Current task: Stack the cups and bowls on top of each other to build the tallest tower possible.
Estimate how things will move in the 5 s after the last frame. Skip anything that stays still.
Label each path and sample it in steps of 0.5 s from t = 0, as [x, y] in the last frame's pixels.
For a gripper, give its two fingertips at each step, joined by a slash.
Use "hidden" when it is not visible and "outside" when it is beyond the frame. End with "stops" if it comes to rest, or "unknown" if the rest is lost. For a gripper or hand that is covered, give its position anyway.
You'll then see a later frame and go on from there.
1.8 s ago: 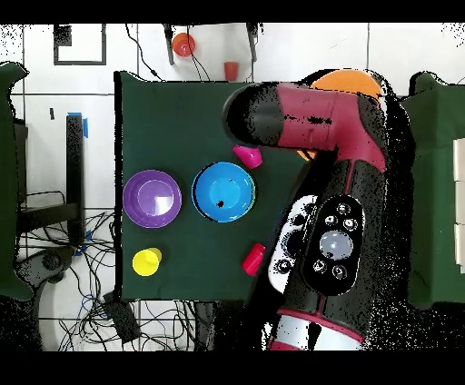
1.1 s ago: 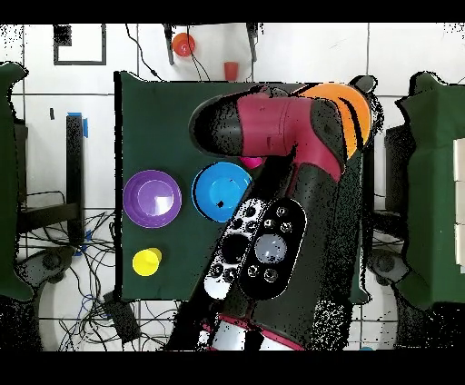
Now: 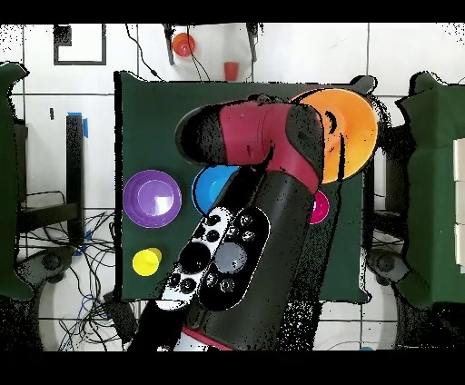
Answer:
large orange bowl: [331, 136] [336, 138] [335, 140] [330, 142] [324, 146] [317, 150] [316, 149] [316, 148] [315, 147] stops
gripper: [299, 107]/[299, 107] [304, 107]/[304, 107] [301, 109]/[301, 109] [297, 112]/[297, 112] [293, 120]/[293, 120] [286, 123]/[286, 123] [286, 122]/[286, 122] [286, 120]/[286, 120] [283, 119]/[283, 119] [279, 119]/[279, 119] [278, 120]/[278, 120]

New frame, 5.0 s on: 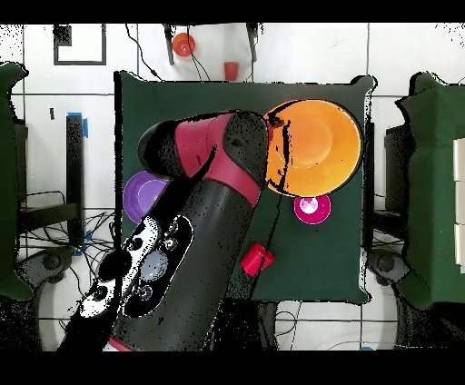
large orange bowl: [312, 147] [306, 148] [306, 152] [306, 158] [305, 165] [306, 170] [308, 173] [305, 179] [304, 182] stops
gripper: [279, 120]/[279, 120] [274, 120]/[274, 120] [278, 125]/[278, 125] [279, 133]/[279, 133] [280, 139]/[280, 139] [281, 141]/[281, 141] [284, 143]/[284, 143] [279, 150]/[279, 150] [279, 152]/[279, 152] stops

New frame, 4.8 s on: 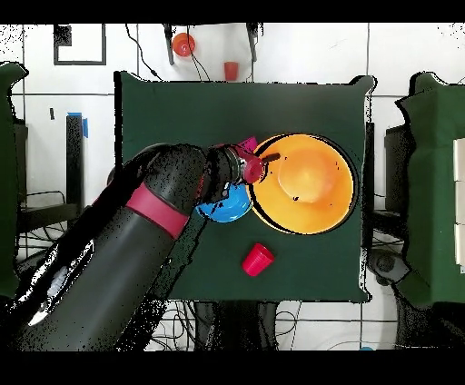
large orange bowl: [302, 184] [303, 185] [304, 188] [306, 191] [307, 192] [309, 195] [312, 196] [313, 198] [316, 198] [313, 197] [311, 195]
gripper: [276, 154]/[276, 154] [278, 156]/[278, 156] [279, 158]/[279, 158] [283, 159]/[283, 159] [285, 161]/[285, 161] [288, 162]/[288, 162] [292, 164]/[292, 164] [294, 165]/[294, 165] [296, 164]/[296, 164] [294, 164]/[294, 164] [292, 161]/[292, 161]

